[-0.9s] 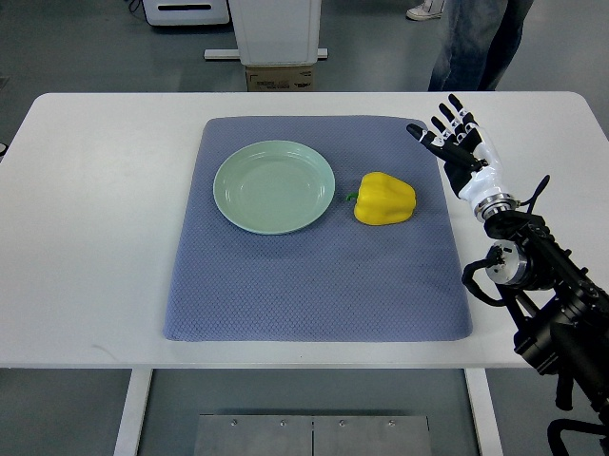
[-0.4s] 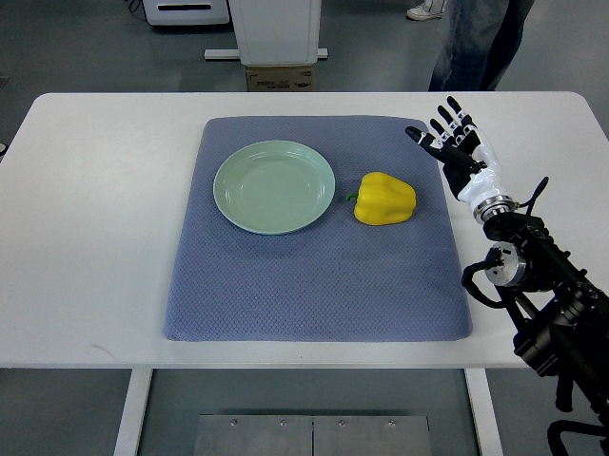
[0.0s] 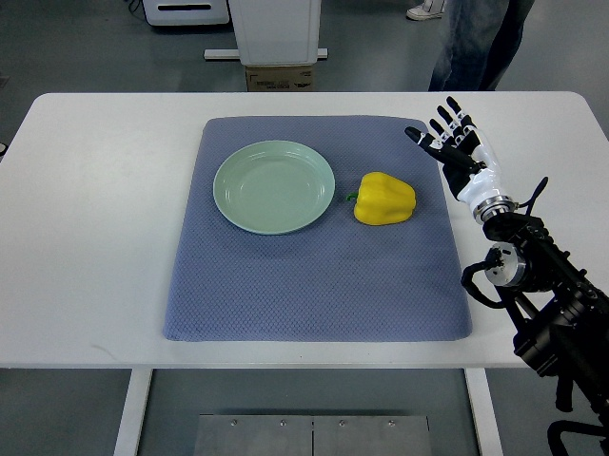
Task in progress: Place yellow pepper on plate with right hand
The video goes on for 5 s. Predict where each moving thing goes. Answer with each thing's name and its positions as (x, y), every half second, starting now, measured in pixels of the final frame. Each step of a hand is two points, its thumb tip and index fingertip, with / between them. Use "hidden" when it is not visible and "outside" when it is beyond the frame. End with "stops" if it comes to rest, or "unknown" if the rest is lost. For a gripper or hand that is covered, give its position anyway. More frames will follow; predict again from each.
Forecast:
yellow bell pepper: (383, 199) (383, 199) (383, 199) (383, 199) (383, 199) (383, 199) (383, 199) (383, 199) (383, 198) (375, 181) (347, 162)
five-fingered robot hand: (407, 130)/(449, 99) (401, 134)/(443, 100) (396, 135)/(437, 99) (385, 139)/(423, 92) (371, 158)/(400, 90) (365, 187)/(380, 109) (369, 210)/(374, 128) (370, 222)/(373, 142) (370, 222)/(369, 157) (363, 202)/(361, 150) (335, 184)/(332, 131)

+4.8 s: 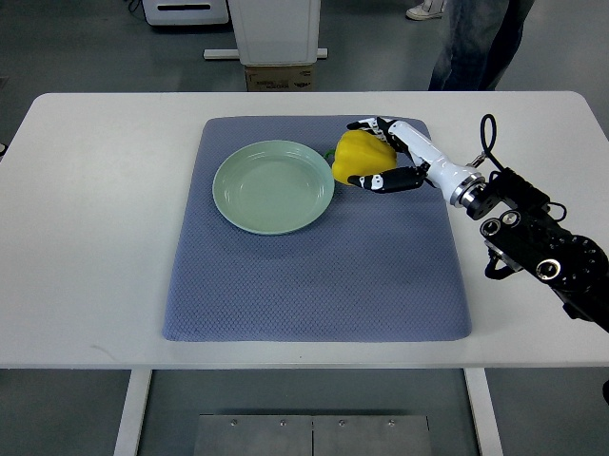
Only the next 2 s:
yellow bell pepper: (364, 159) (325, 168) (294, 176) (297, 182) (299, 188)
five-fingered robot hand: (350, 180)/(349, 126) (313, 190)/(309, 136) (284, 195)/(280, 140) (290, 183)/(295, 116) (296, 171)/(311, 93)

